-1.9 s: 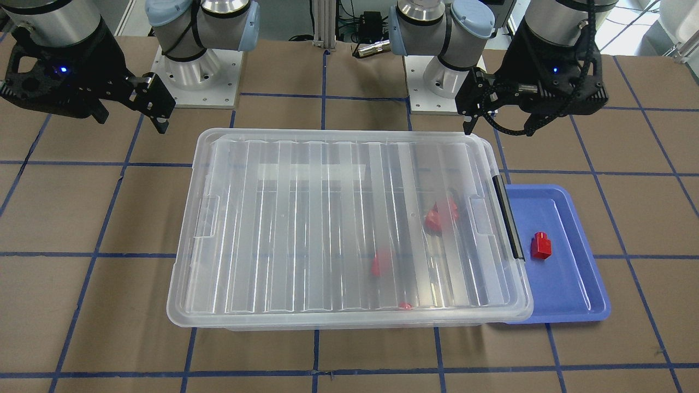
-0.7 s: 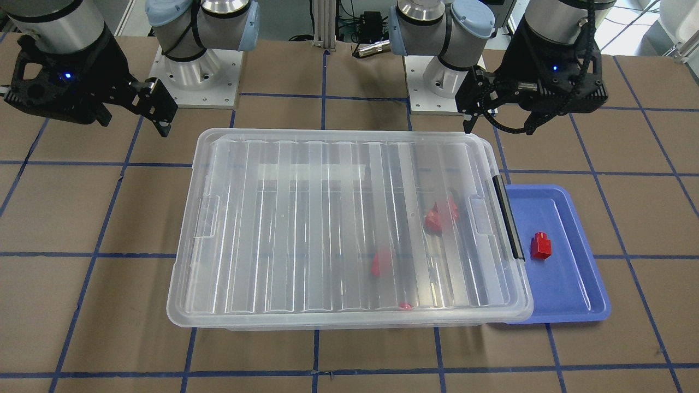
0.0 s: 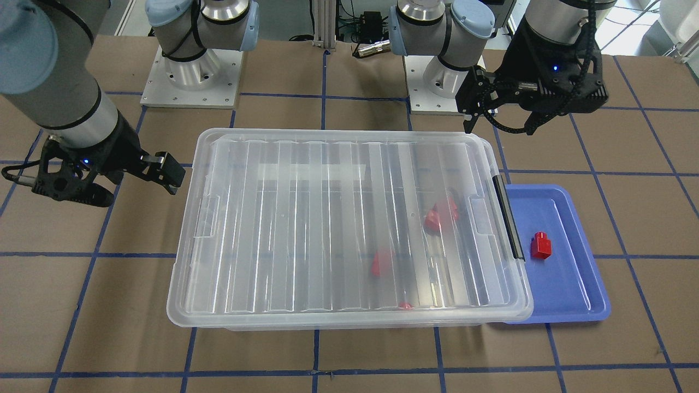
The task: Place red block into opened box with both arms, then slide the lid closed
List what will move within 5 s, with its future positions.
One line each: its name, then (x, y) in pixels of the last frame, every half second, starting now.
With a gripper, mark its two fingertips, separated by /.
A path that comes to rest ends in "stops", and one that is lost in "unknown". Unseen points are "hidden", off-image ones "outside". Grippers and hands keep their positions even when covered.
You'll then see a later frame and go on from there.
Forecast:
clear plastic lid: (347, 224) (347, 224) (347, 224) (342, 224) (335, 225) (305, 224) (271, 224) (254, 223) (239, 223) (224, 223) (220, 223)
robot's left gripper: (525, 132)/(469, 130) (524, 135)/(468, 133) (524, 134)/(468, 133) (527, 132)/(471, 130) (528, 133)/(472, 131) (528, 135)/(472, 134) (527, 136)/(471, 135) (526, 141)/(471, 139) (527, 139)/(471, 137) (527, 137)/(472, 136) (547, 143)/(493, 142)
robot's right gripper: (173, 187)/(122, 177) (184, 213)/(135, 205) (190, 222)/(143, 215) (193, 228)/(146, 220) (185, 231)/(137, 226) (150, 235)/(99, 230) (113, 236)/(61, 232) (86, 234)/(32, 233) (66, 233)/(11, 234) (58, 235)/(2, 236) (54, 234)/outside

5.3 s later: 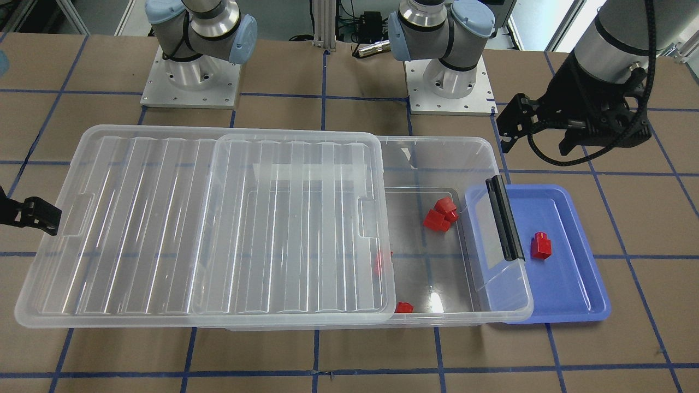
red block: (541, 246) (541, 246) (541, 246) (541, 246) (541, 246) (541, 247) (548, 246) (564, 243) (569, 223) (534, 219) (481, 224)
robot's left gripper: (558, 152)/(505, 149) (567, 158)/(515, 153) (583, 174)/(532, 168) (596, 223)/(551, 215) (577, 241)/(537, 231) (562, 250)/(526, 240) (553, 253)/(530, 247) (564, 249)/(549, 246) (584, 225)/(567, 222) (516, 213)/(498, 211) (462, 220)/(446, 220)
robot's right gripper: (52, 230)/outside (46, 188)/outside (63, 155)/(2, 146) (72, 152)/(12, 144) (72, 153)/(13, 145) (72, 154)/(13, 146) (71, 154)/(11, 146) (70, 155)/(10, 146) (68, 155)/(8, 146) stops

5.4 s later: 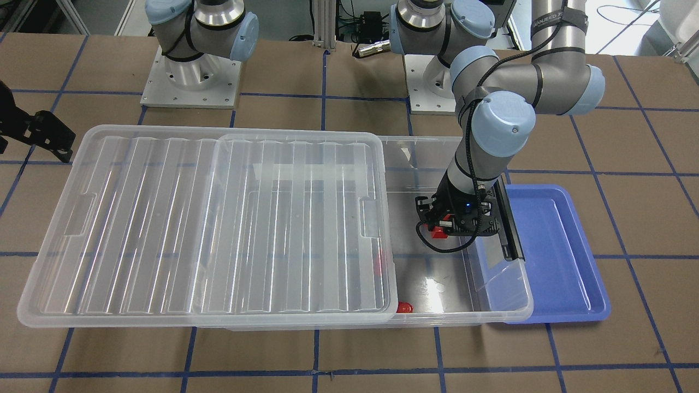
clear plastic lid: (220, 223) (220, 223) (220, 223) (220, 223) (220, 223) (220, 223) (220, 223) (220, 223) (220, 223) (220, 223) (242, 223)
red block: (440, 227) (435, 235) (431, 241) (428, 246) stops
robot's left gripper: (446, 229)/(430, 228) (437, 238)/(422, 238) (434, 244)/(419, 243) (434, 250)/(419, 249) (448, 245)/(416, 245) (462, 223)/(422, 222) (496, 177)/(443, 176) (504, 163)/(450, 162) (505, 160)/(450, 159) stops
robot's right gripper: (65, 157)/(5, 148) (66, 157)/(5, 148) (63, 158)/(3, 149) (64, 157)/(4, 148) (65, 157)/(5, 148) (62, 158)/(1, 150) (34, 182)/outside (26, 217)/outside (20, 221)/outside (38, 222)/outside (51, 224)/outside

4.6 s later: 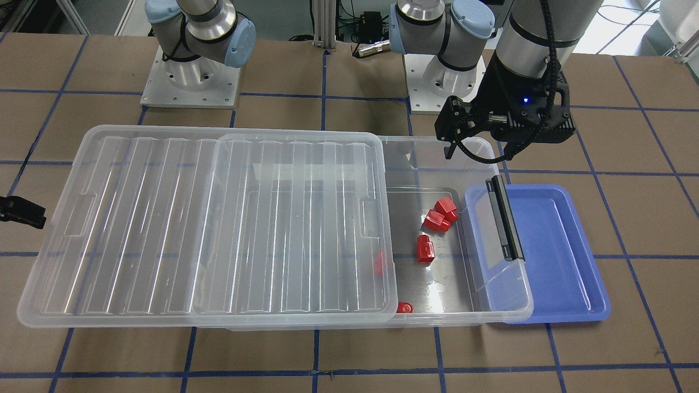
clear plastic lid: (220, 223) (245, 223) (270, 223) (296, 224) (318, 224) (329, 224) (338, 224) (346, 224) stops
robot's left gripper: (504, 157)/(449, 156) (505, 156)/(450, 155) (507, 155)/(452, 154) (506, 153)/(451, 152) (508, 154)/(453, 153) (508, 154)/(453, 154) (508, 148)/(453, 148) (509, 145)/(454, 145) stops
robot's right gripper: (40, 223)/outside (54, 225)/(2, 220) (86, 230)/(34, 224) (123, 235)/(73, 226) (154, 237)/(106, 226) (169, 236)/(122, 226) (172, 235)/(124, 226) (163, 219)/(112, 209) (164, 170)/(111, 160) (166, 158)/(112, 149) (168, 147)/(114, 138)

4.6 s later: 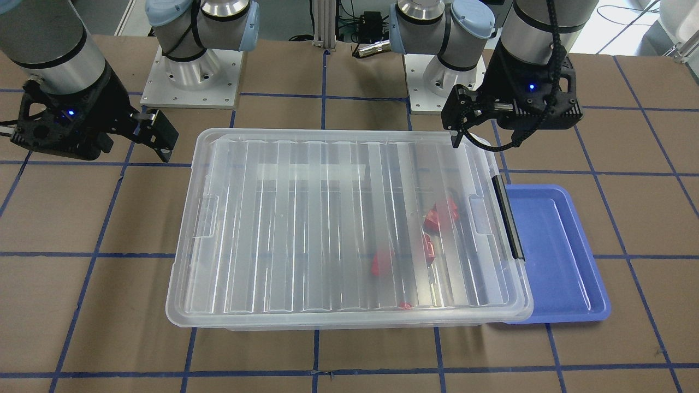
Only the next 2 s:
robot's right gripper: (166, 158)/(112, 149) (168, 146)/(114, 137) (173, 141)/(118, 132) stops

